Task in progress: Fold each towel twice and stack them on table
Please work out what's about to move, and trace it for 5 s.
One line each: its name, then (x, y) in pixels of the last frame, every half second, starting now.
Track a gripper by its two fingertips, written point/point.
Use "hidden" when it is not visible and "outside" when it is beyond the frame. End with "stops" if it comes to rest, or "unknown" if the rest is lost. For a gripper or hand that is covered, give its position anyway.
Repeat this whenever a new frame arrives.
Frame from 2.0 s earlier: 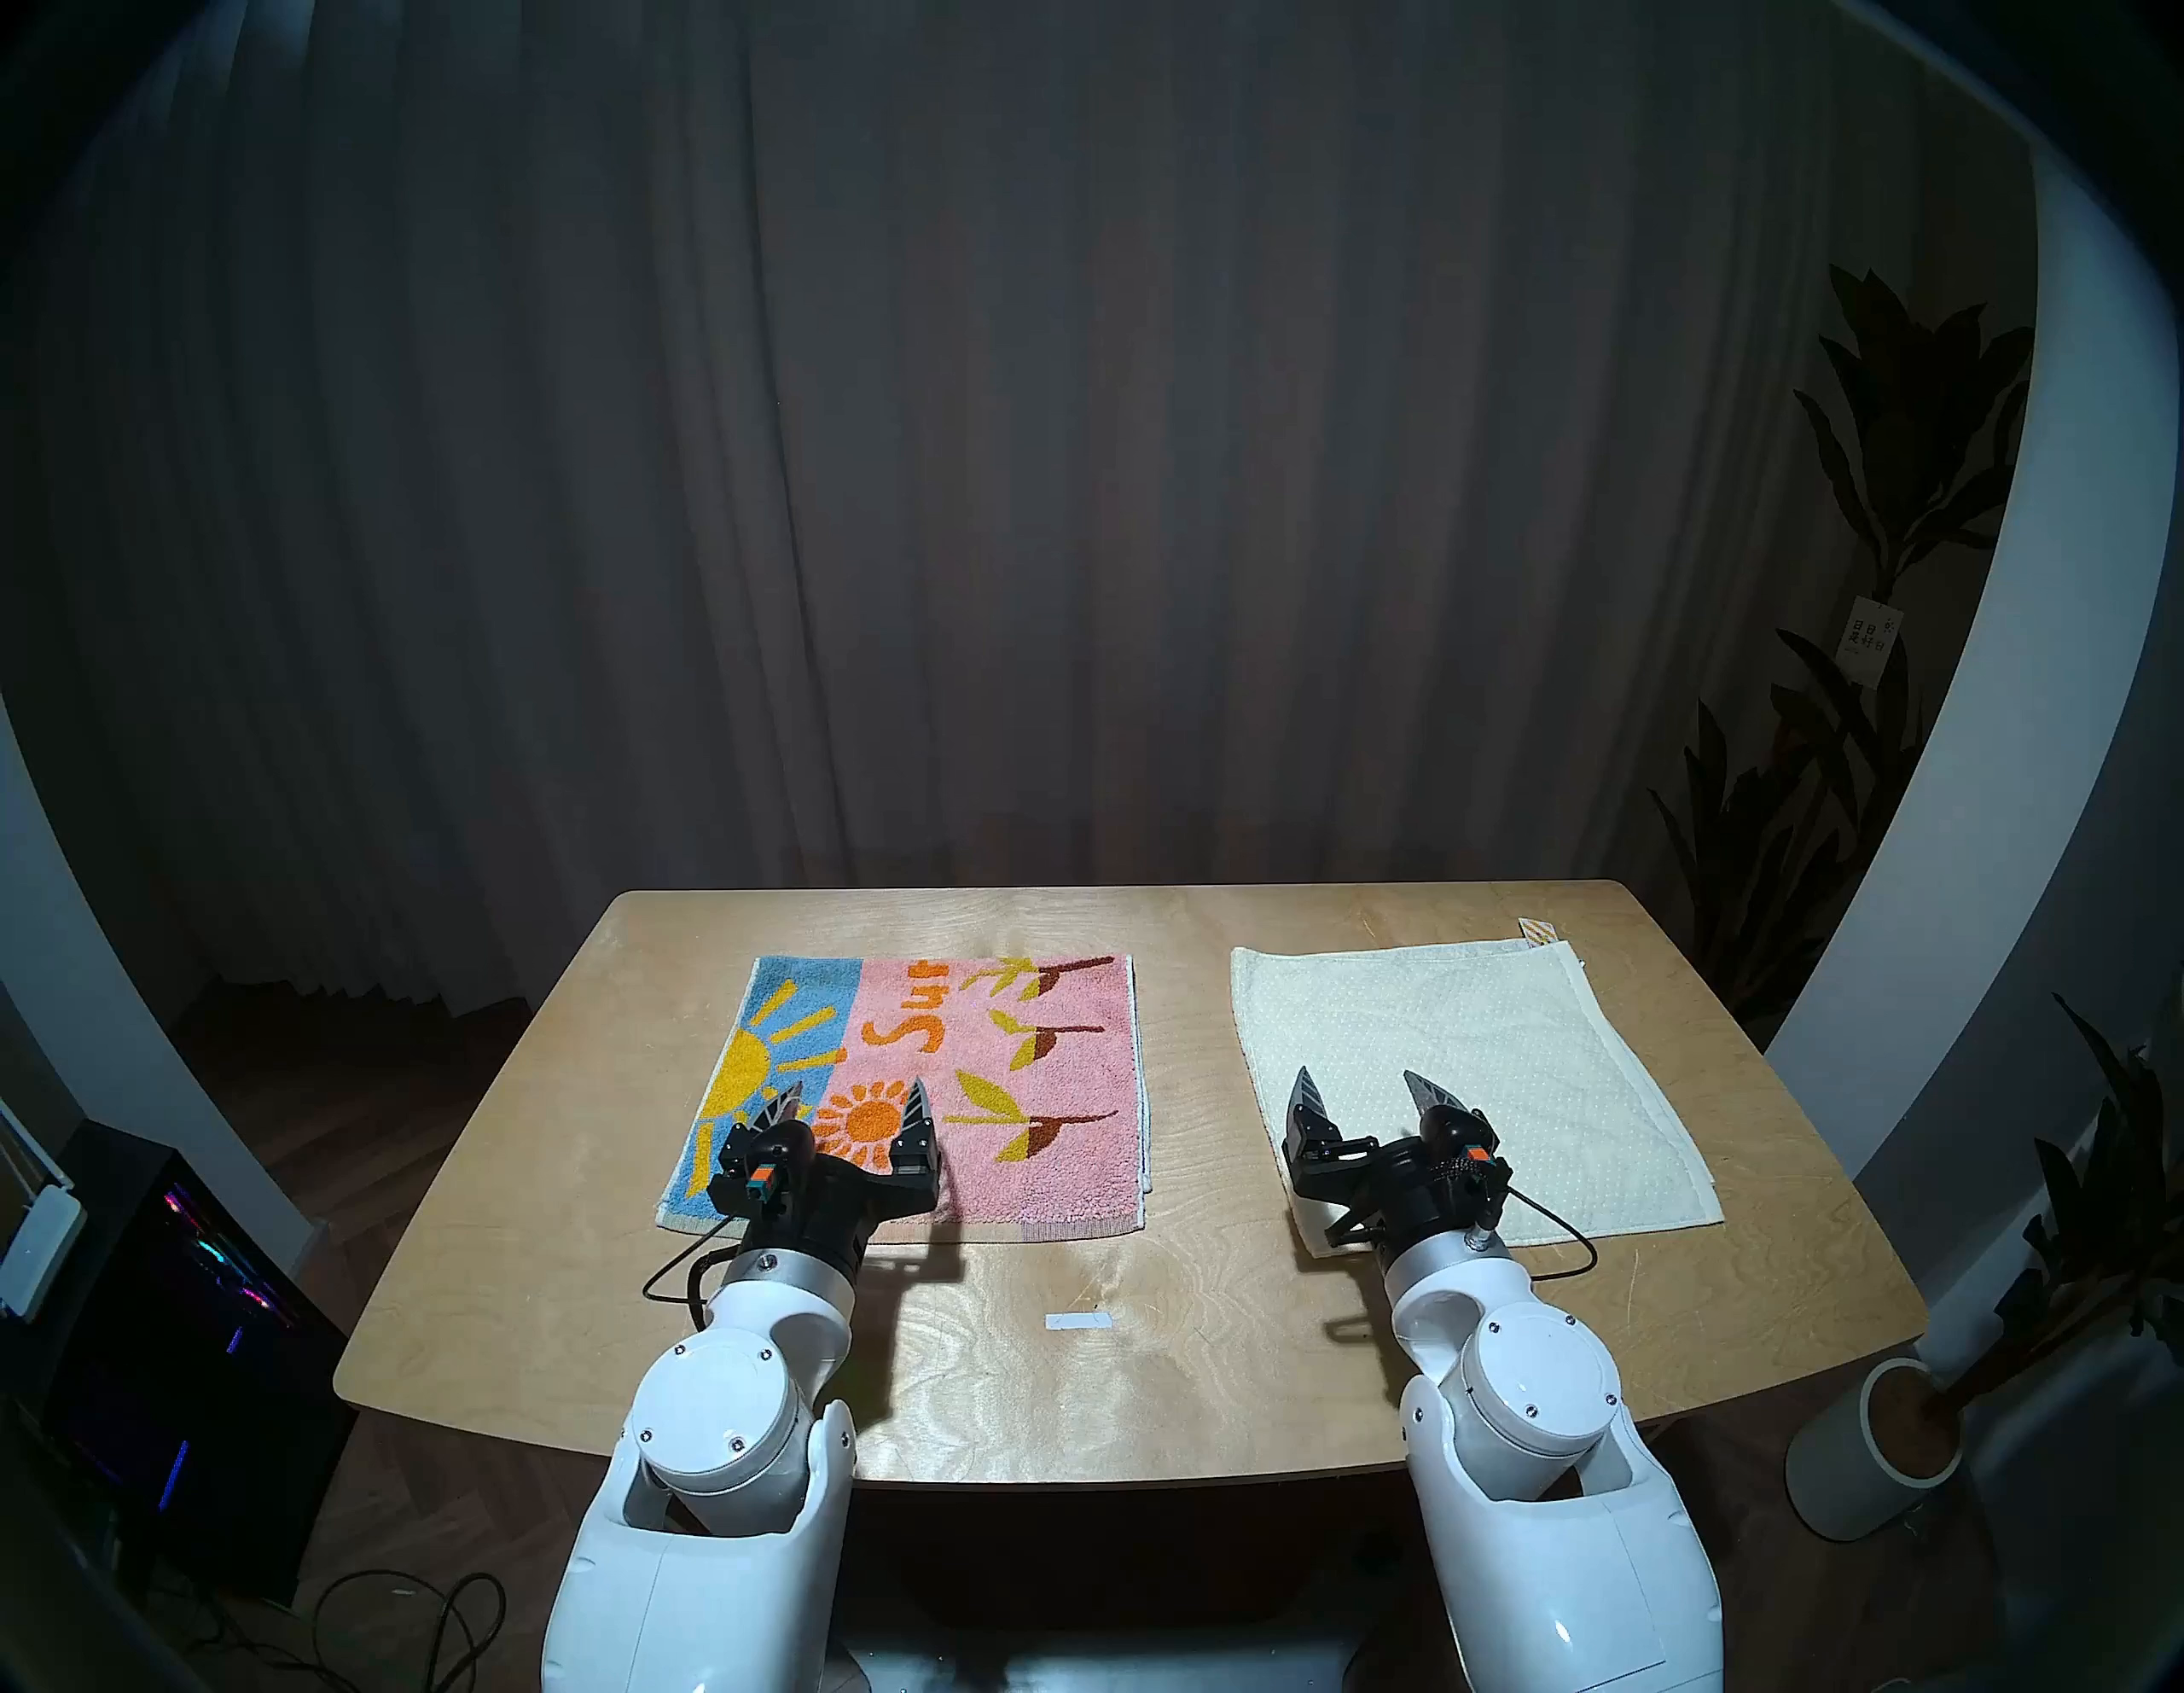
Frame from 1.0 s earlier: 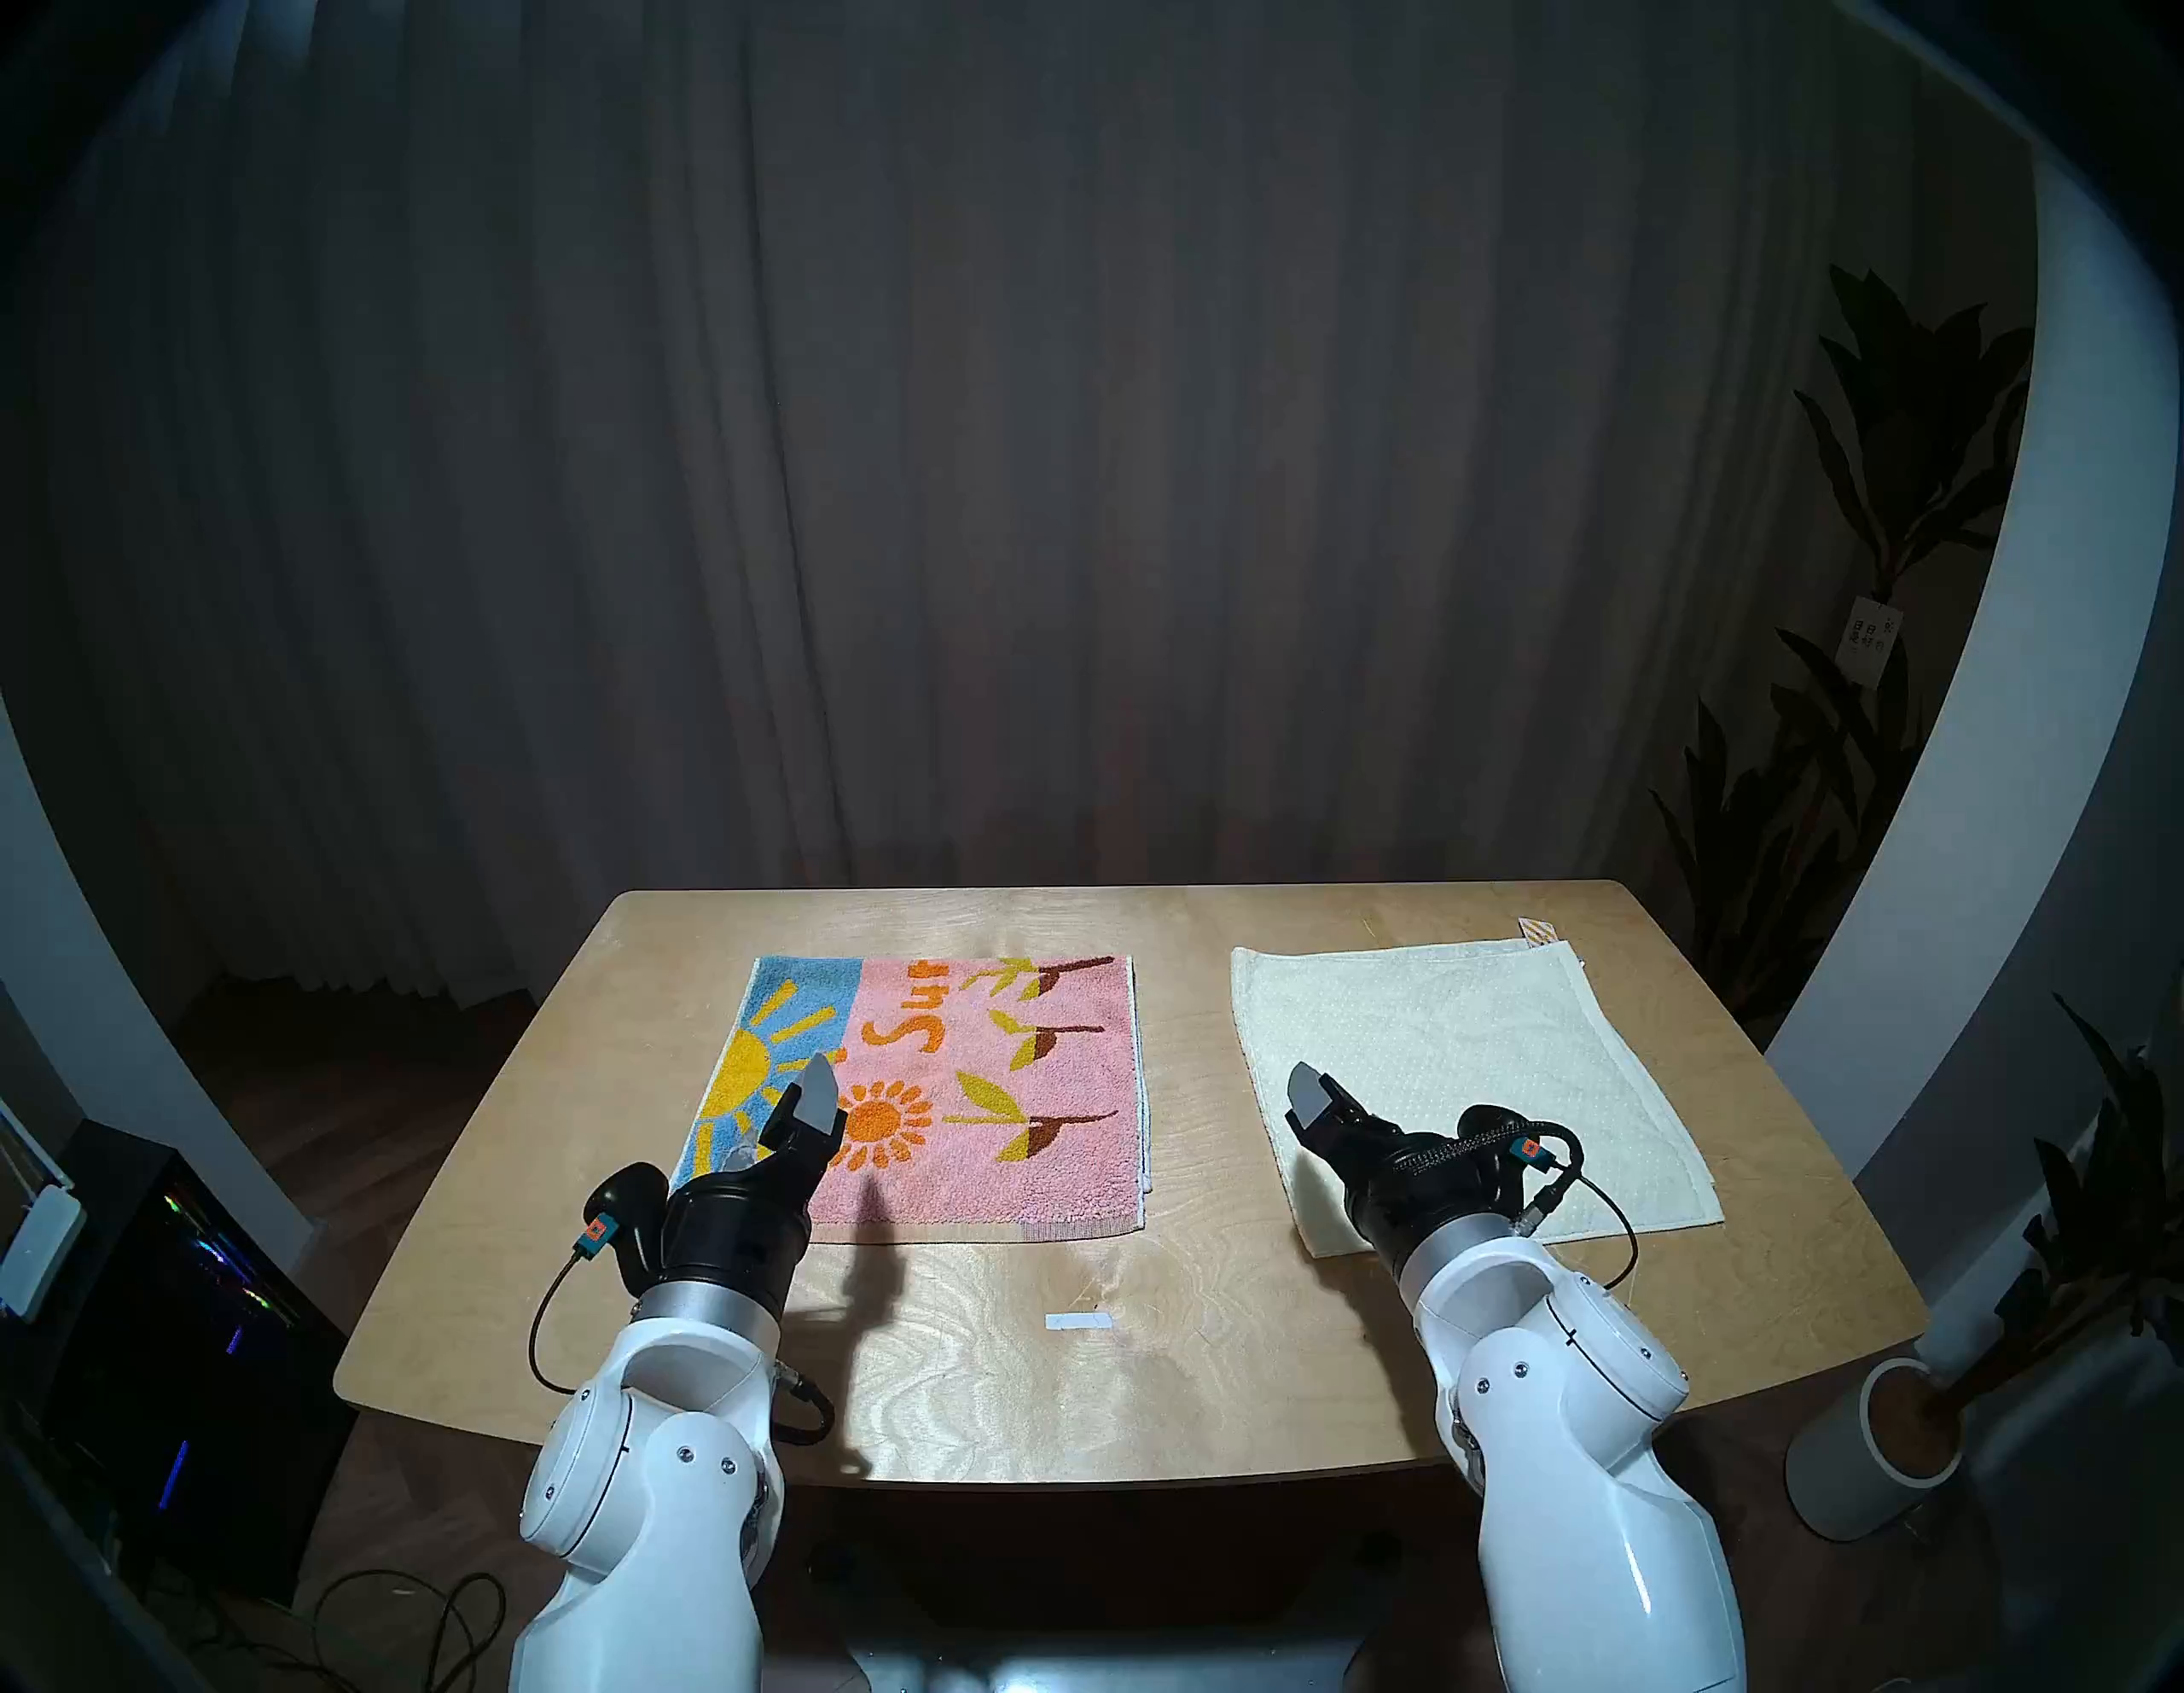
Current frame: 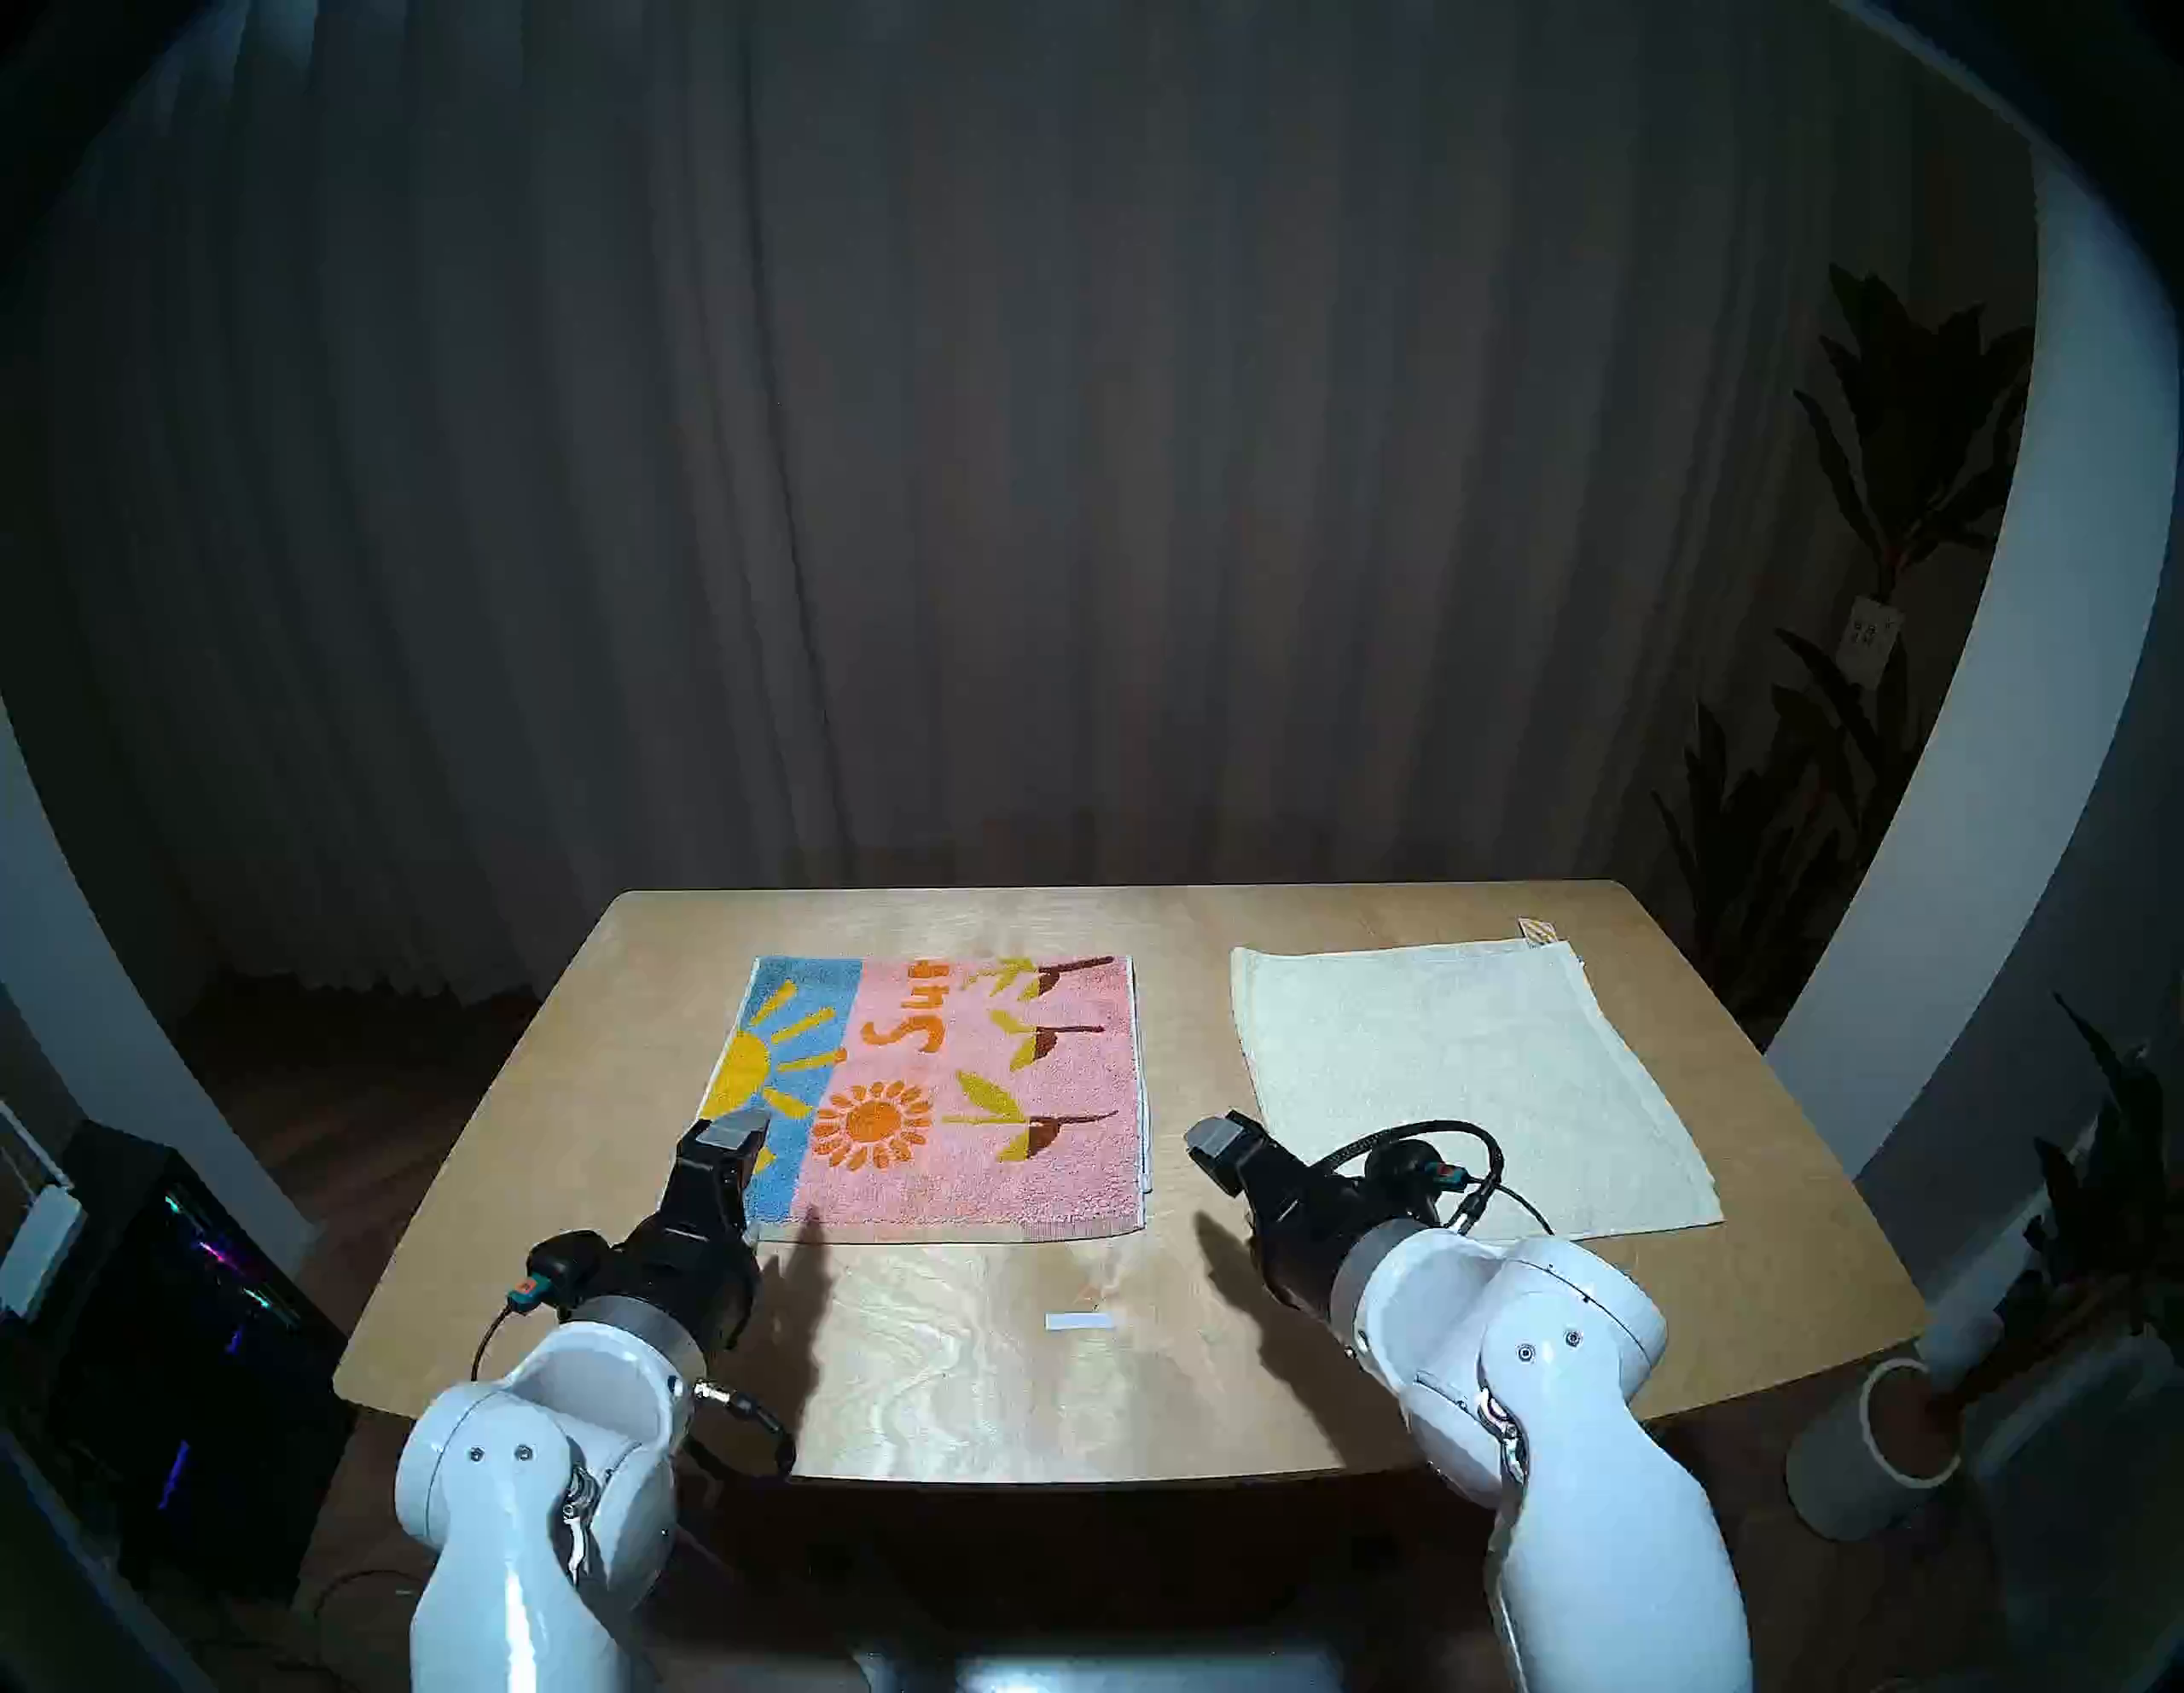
robot's left gripper: (760, 1219)/(769, 1122) (768, 1239)/(771, 1137) (761, 1263)/(768, 1160) (781, 1274)/(787, 1172) (774, 1259)/(785, 1160) (758, 1237)/(774, 1144) (763, 1218)/(782, 1131) (775, 1203)/(795, 1118) (787, 1191)/(804, 1112) (796, 1179)/(814, 1101) (809, 1164)/(812, 1152)
robot's right gripper: (1241, 1215)/(1185, 1137) (1195, 1234)/(1147, 1148) (1184, 1275)/(1137, 1186) (1166, 1279)/(1121, 1188) (1142, 1263)/(1097, 1172) (1123, 1249)/(1083, 1160) (1118, 1224)/(1081, 1137) (1127, 1203)/(1093, 1119) (1130, 1183)/(1097, 1105) (1130, 1170)/(1111, 1130) (1123, 1147)/(1117, 1136)

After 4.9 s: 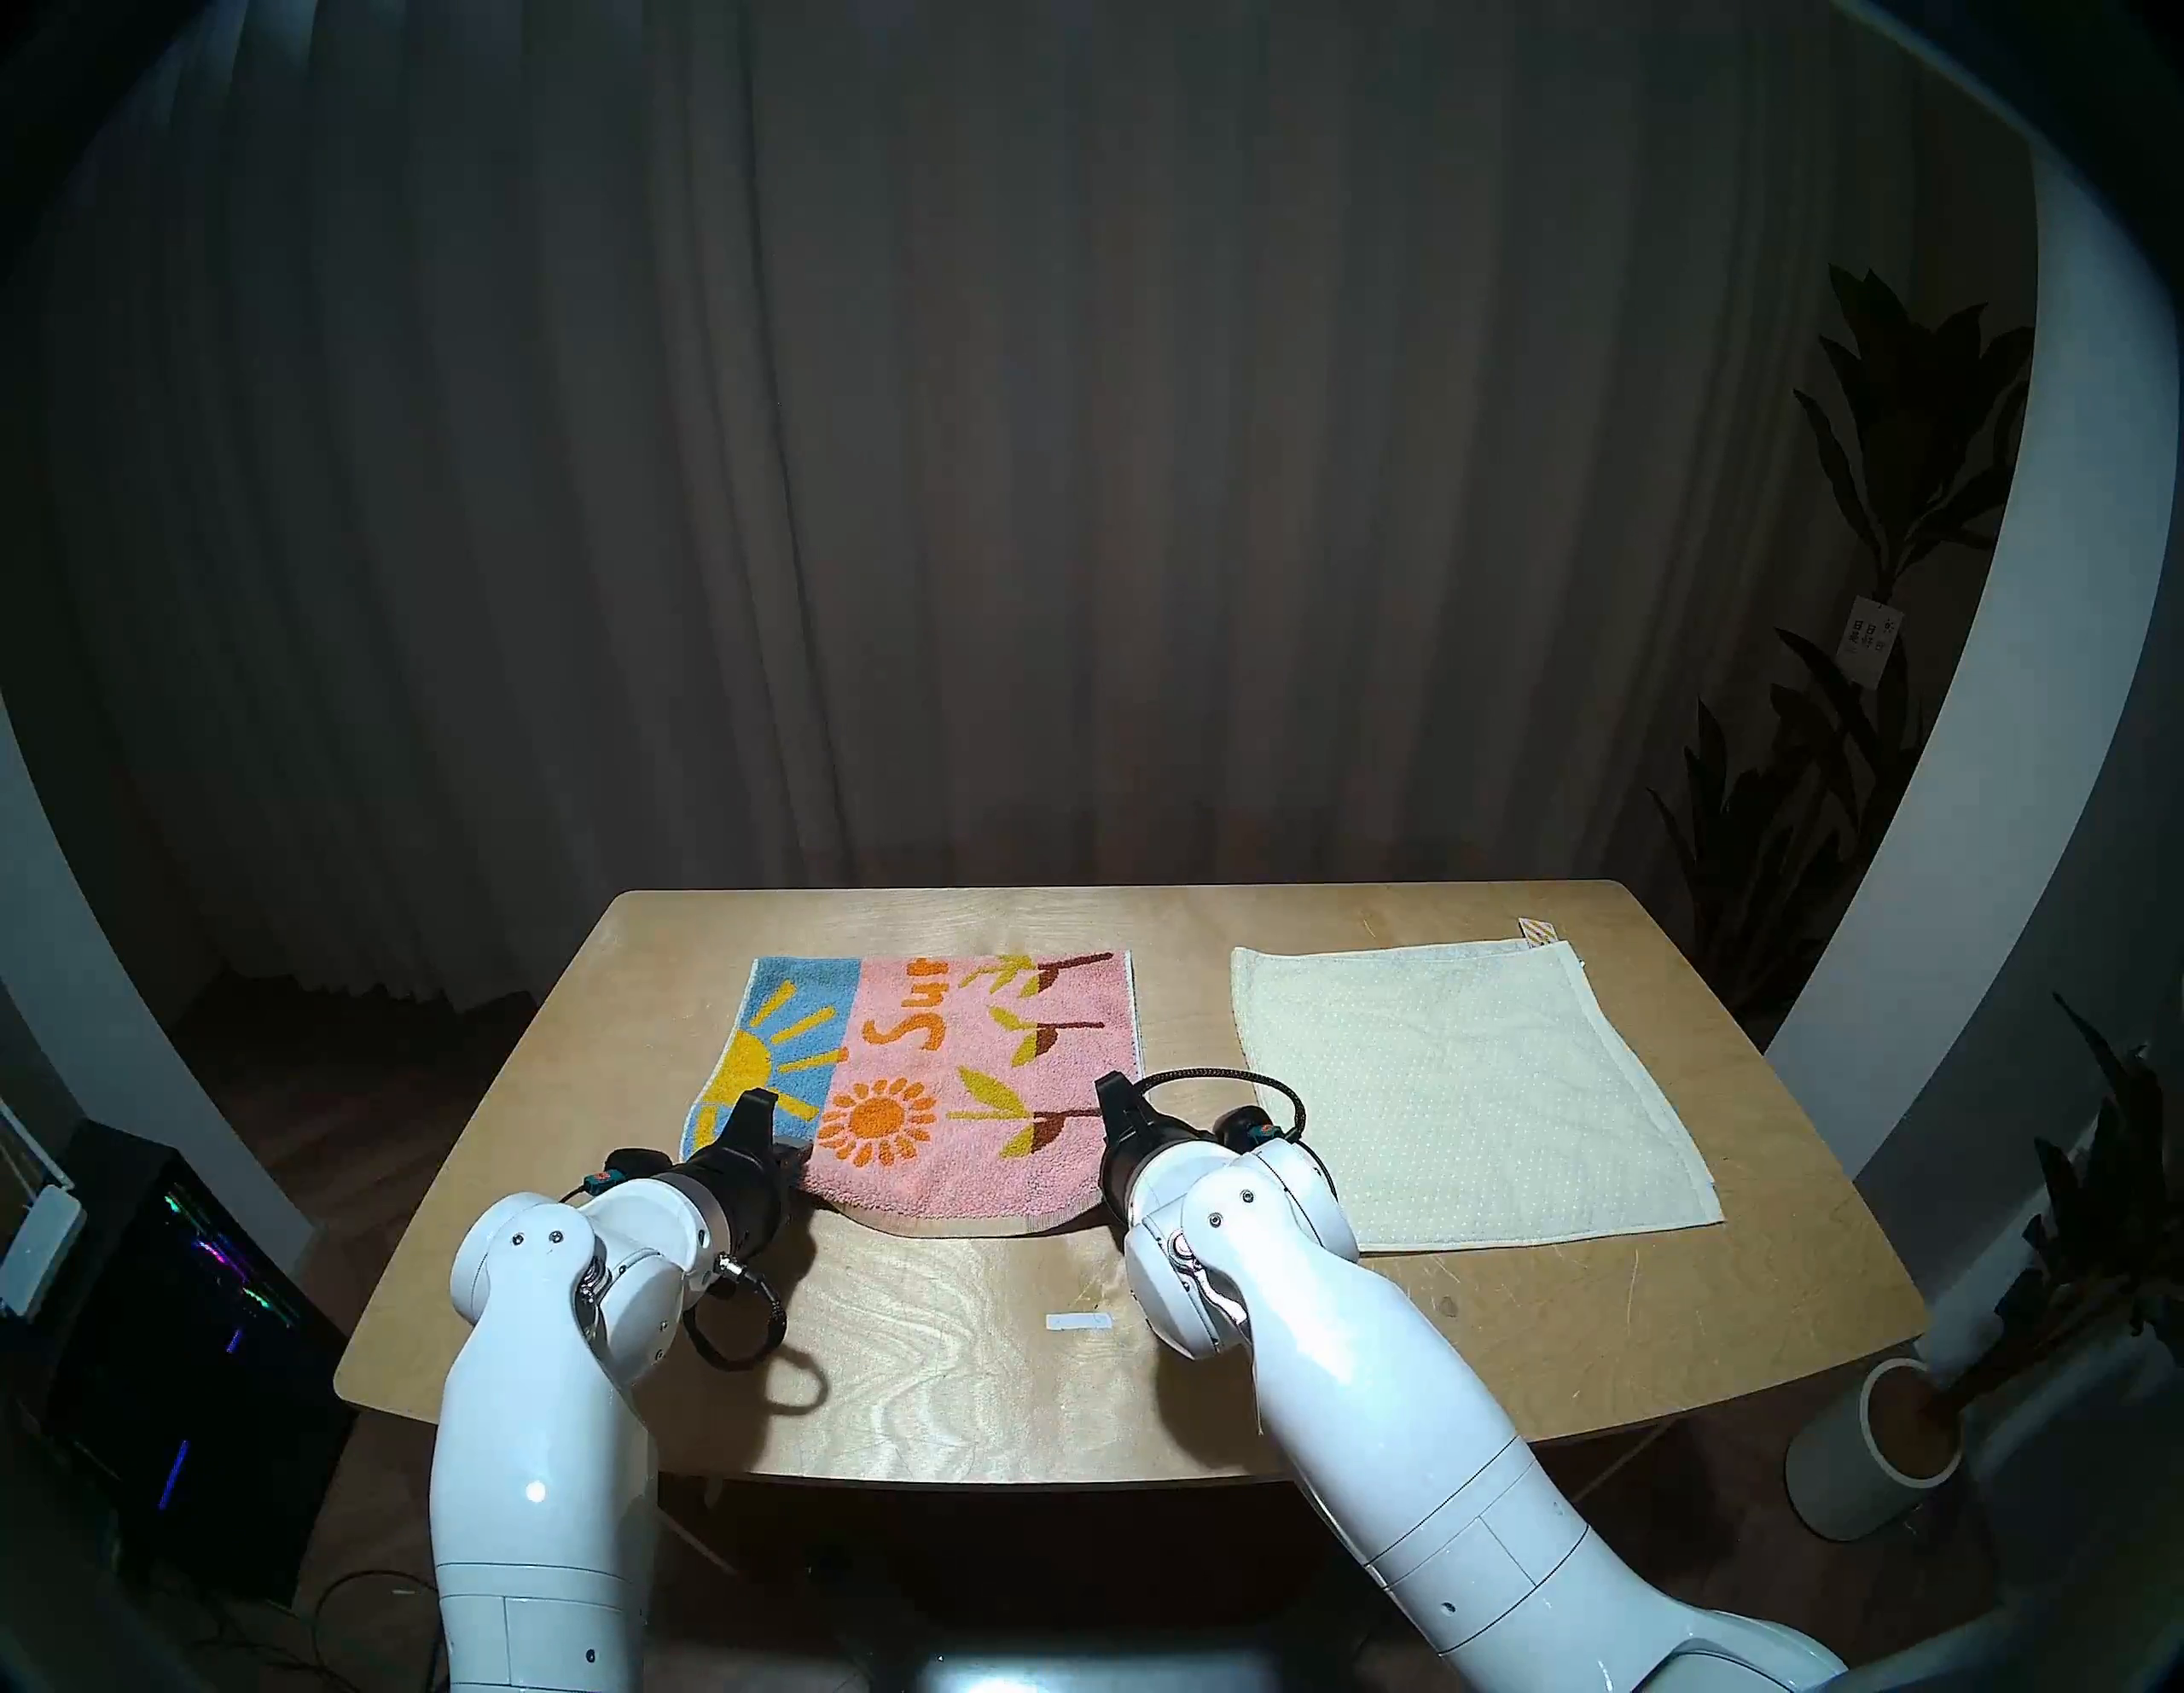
pink and blue patterned towel: (921, 1096) (926, 1097) (948, 1104) (960, 1079) (965, 1058) (972, 1047) (976, 1039) (976, 1032) stops
robot's left gripper: (807, 1164)/(811, 1149) (809, 1176)/(810, 1172) (808, 1192)/(810, 1188) (800, 1131)/(802, 1128) (808, 1099)/(809, 1096) (821, 1066)/(823, 1063) (824, 1050)/(826, 1048) (817, 1032)/(821, 1026) (808, 1012)/(825, 992) (783, 1005)/(807, 978) (792, 986)/(813, 962)
robot's right gripper: (1124, 1151)/(1115, 1133) (1131, 1151)/(1127, 1142) (1157, 1185)/(1152, 1177) (1157, 1128)/(1152, 1119) (1150, 1087)/(1146, 1079) (1148, 1055)/(1143, 1046) (1139, 1031)/(1135, 1023) (1127, 1018)/(1124, 1010) (1138, 985)/(1135, 977) (1149, 974)/(1140, 953) (1158, 977)/(1129, 897)

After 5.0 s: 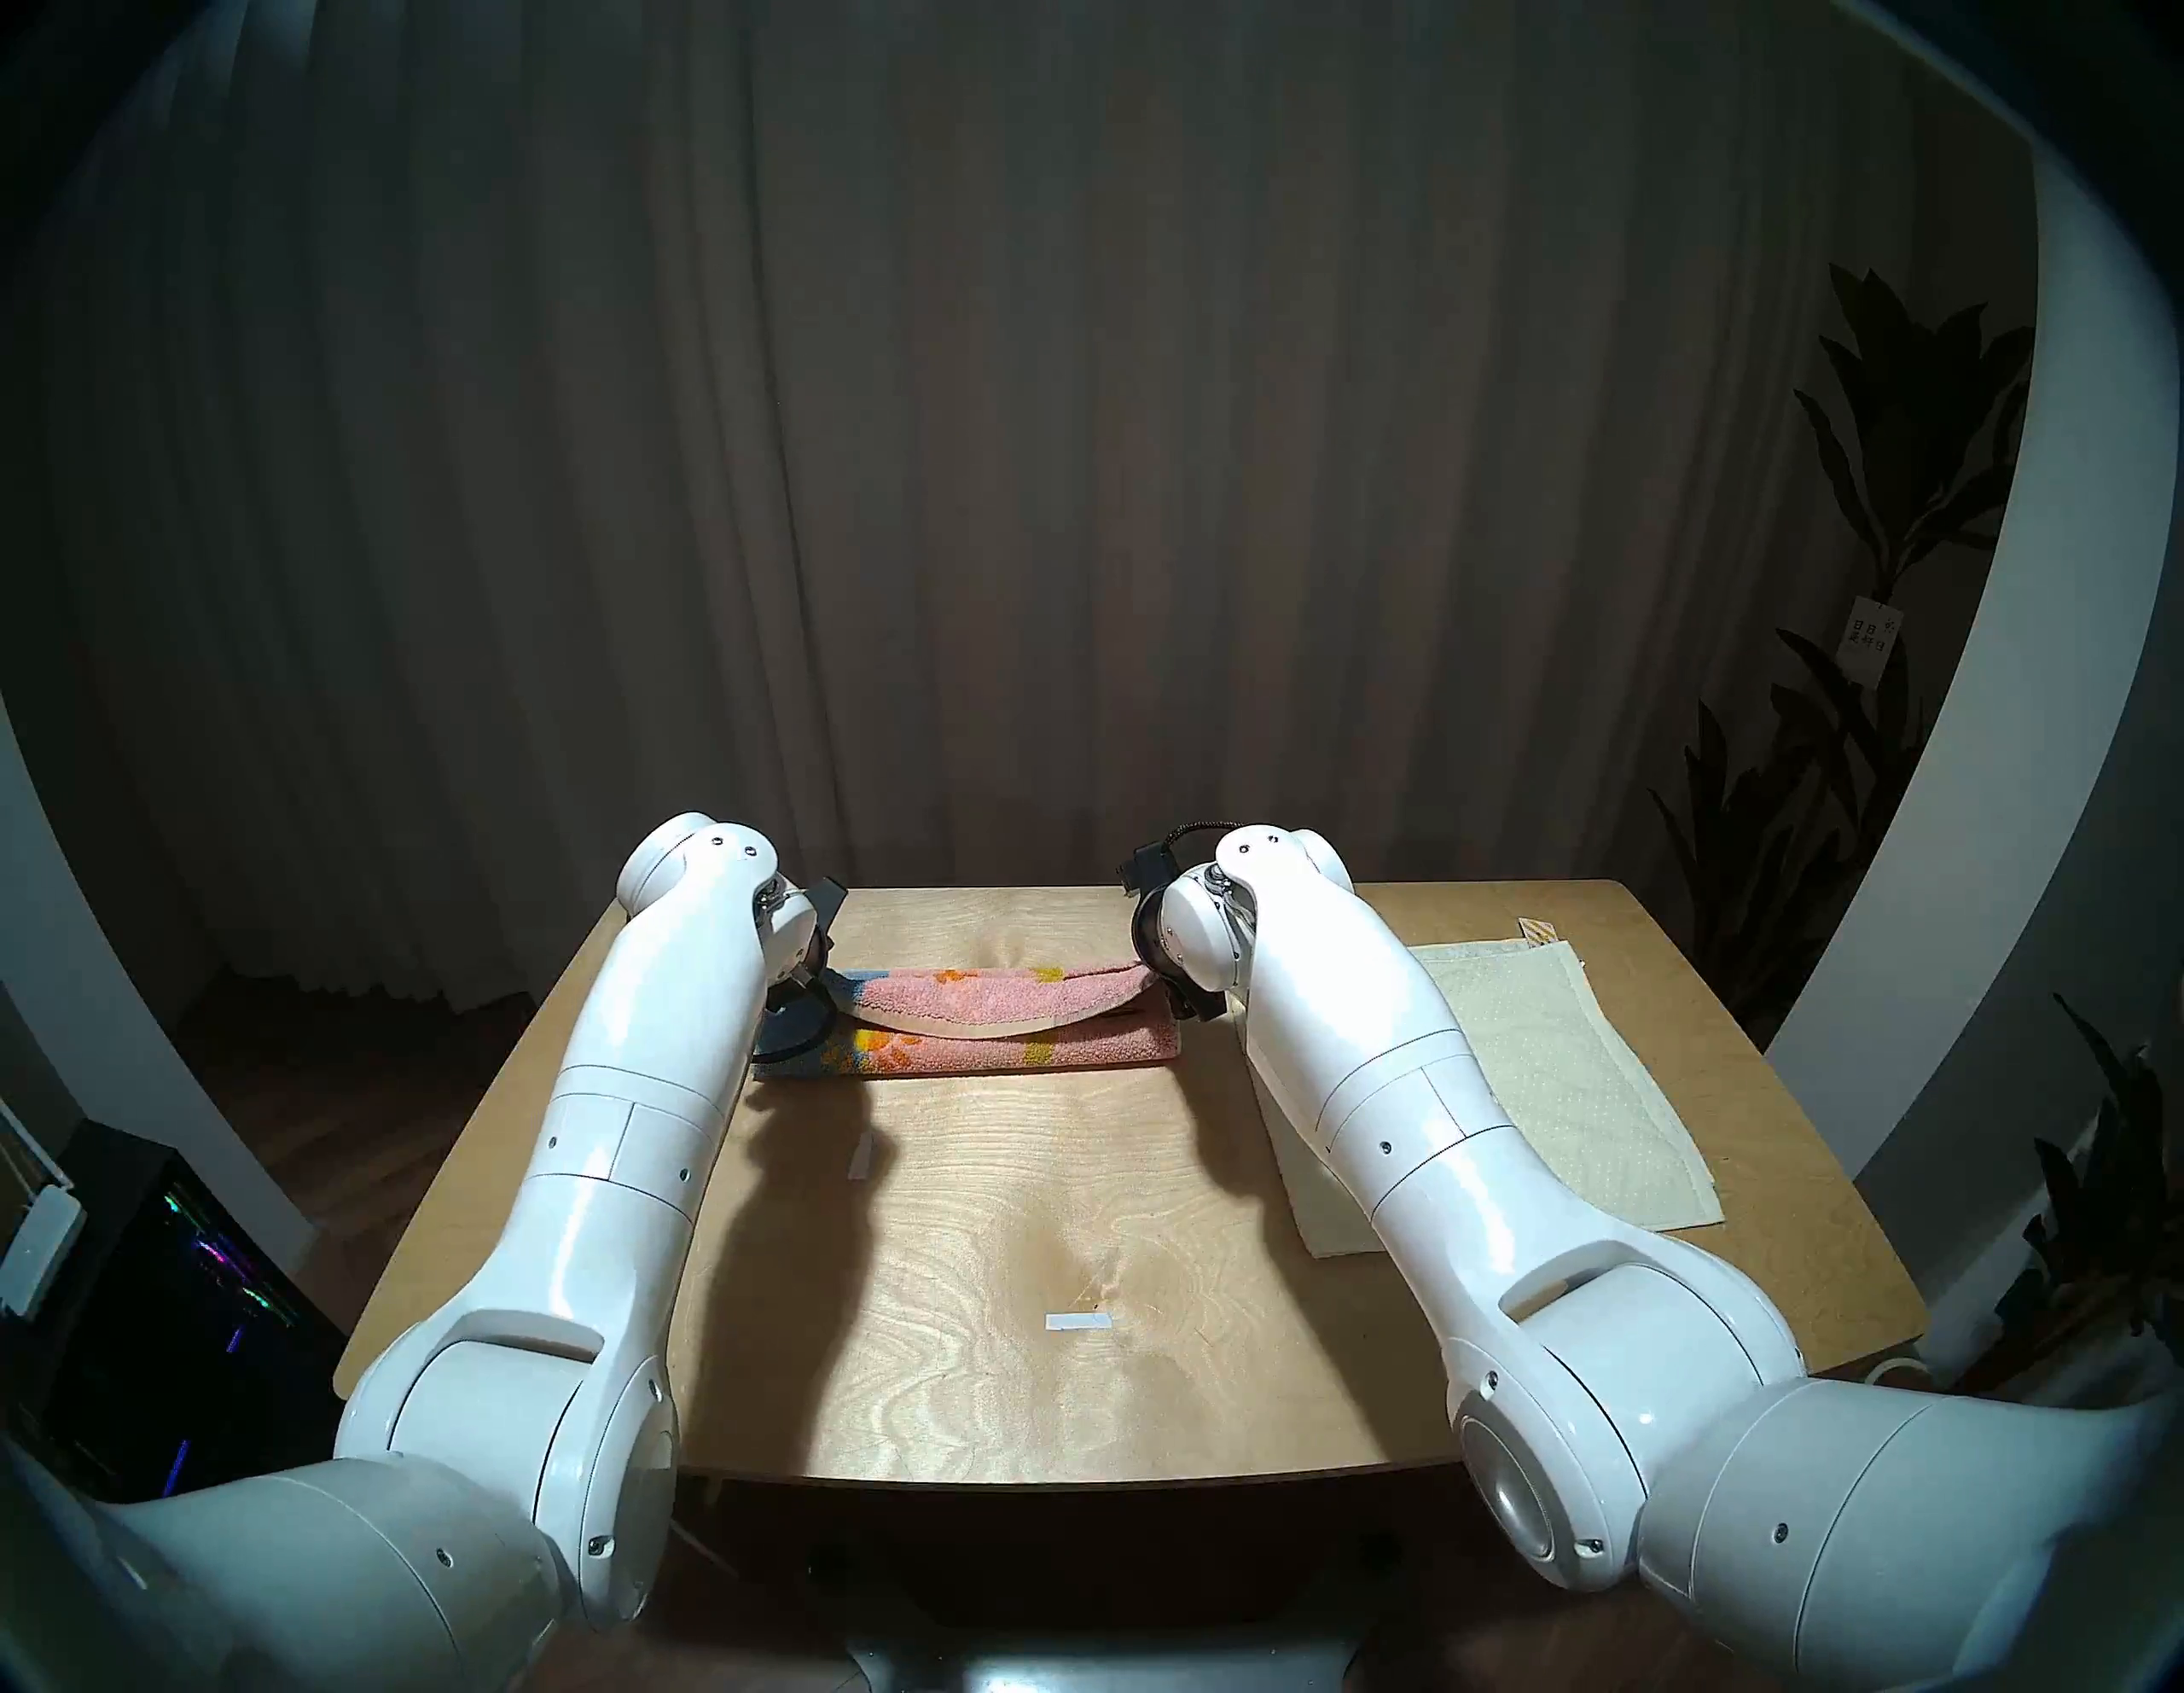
robot's left gripper: (792, 986)/(813, 962) (822, 969)/(842, 945) (800, 966)/(854, 902) (775, 922)/(825, 854) (779, 974)/(825, 902) (781, 1006)/(825, 931) (793, 1016)/(835, 939) (796, 1045)/(836, 964) (777, 1091)/(813, 1006) (760, 1115)/(787, 1025) (750, 1107)/(768, 1017)
robot's right gripper: (1158, 977)/(1129, 897) (1156, 966)/(1130, 886) (1156, 945)/(1132, 868) (1139, 901)/(1110, 825) (1162, 932)/(1132, 858) (1194, 977)/(1164, 904) (1211, 998)/(1182, 924) (1215, 997)/(1186, 924) (1208, 963)/(1181, 889) (1200, 929)/(1176, 853) (1198, 903)/(1184, 826)

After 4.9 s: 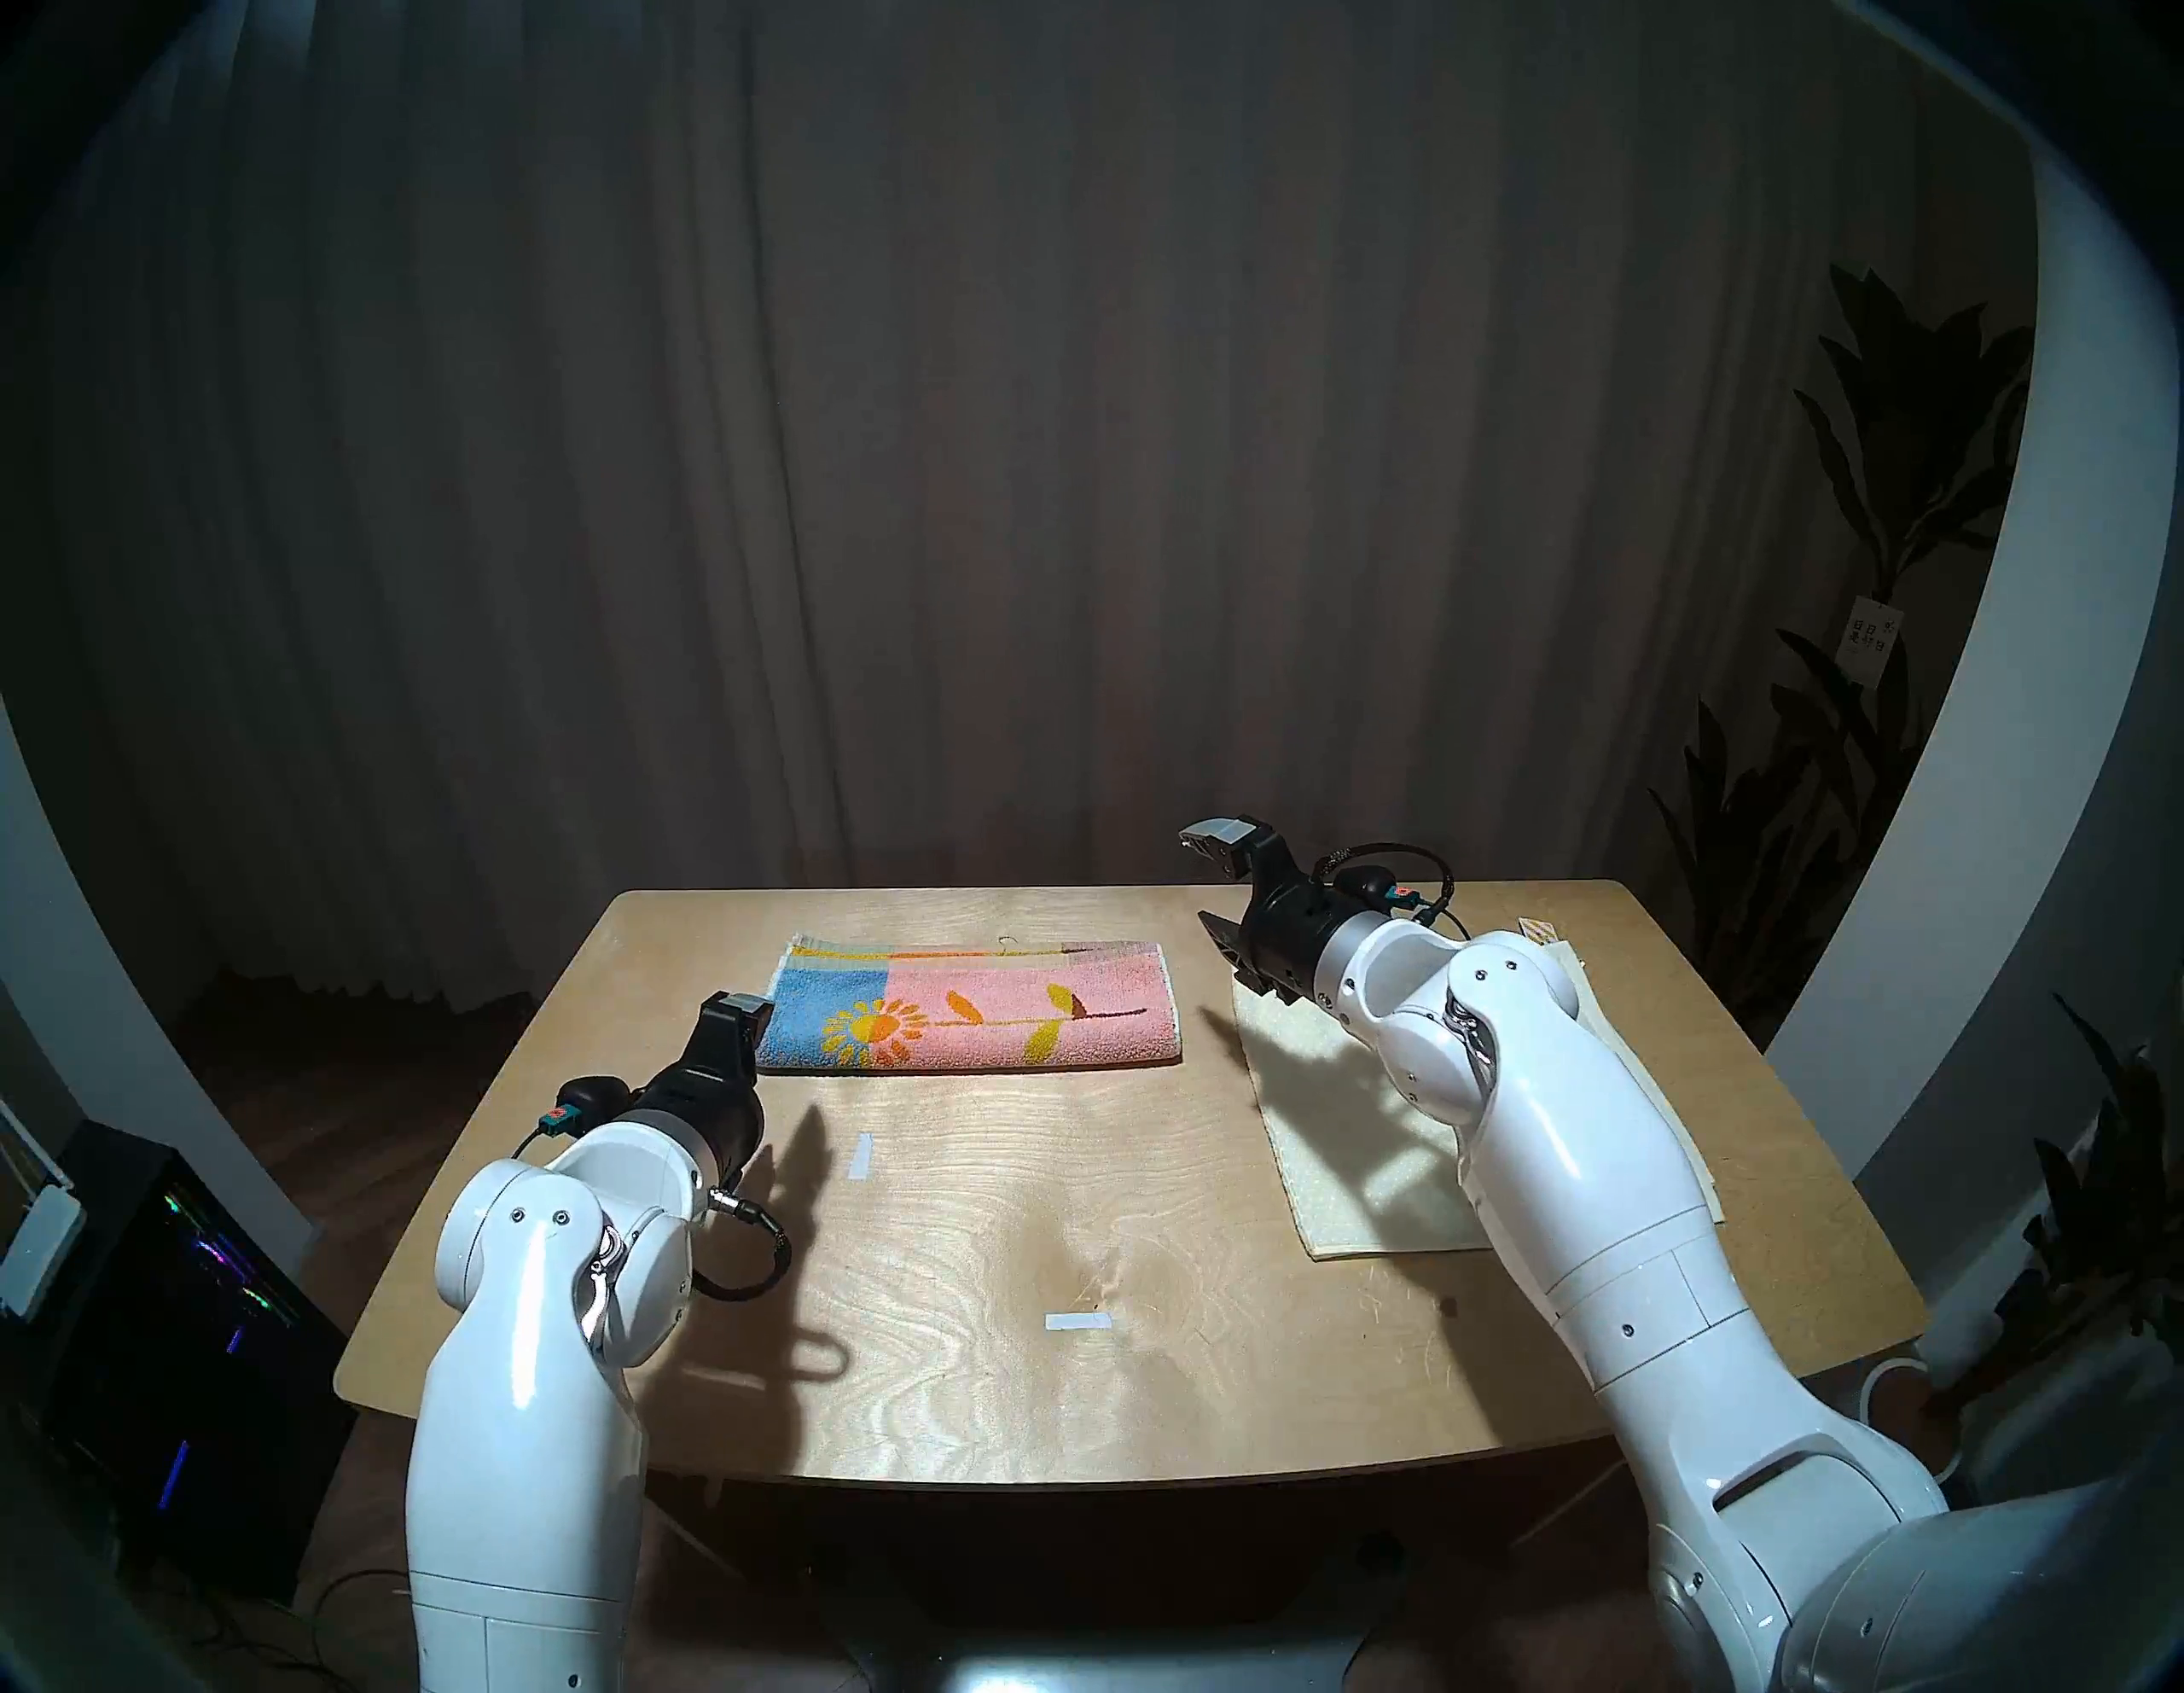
pink and blue patterned towel: (973, 1007) (973, 1007) (973, 1007) (973, 1007) (973, 1006) (975, 1002) (970, 1000) (948, 1002) (906, 1011) (918, 1013) (953, 1010)
robot's left gripper: (752, 1101)/(771, 1010) (760, 1100)/(781, 1018) (762, 1070)/(787, 993) (770, 1063)/(800, 987) (782, 1047)/(815, 973) (802, 1020)/(818, 989) (811, 1014)/(813, 1010) (780, 972)/(781, 968) (723, 990)/(725, 987) (794, 951)/(796, 948) (881, 935)/(884, 932)
robot's right gripper: (1198, 909)/(1181, 832) (1207, 898)/(1203, 821) (1241, 900)/(1242, 826) (1250, 889)/(1252, 816) (1267, 874)/(1271, 799) (1287, 869)/(1291, 794) (1295, 868)/(1297, 793) (1302, 877)/(1300, 804) (1298, 888)/(1291, 817) (1321, 894)/(1311, 825) (1355, 898)/(1344, 832)

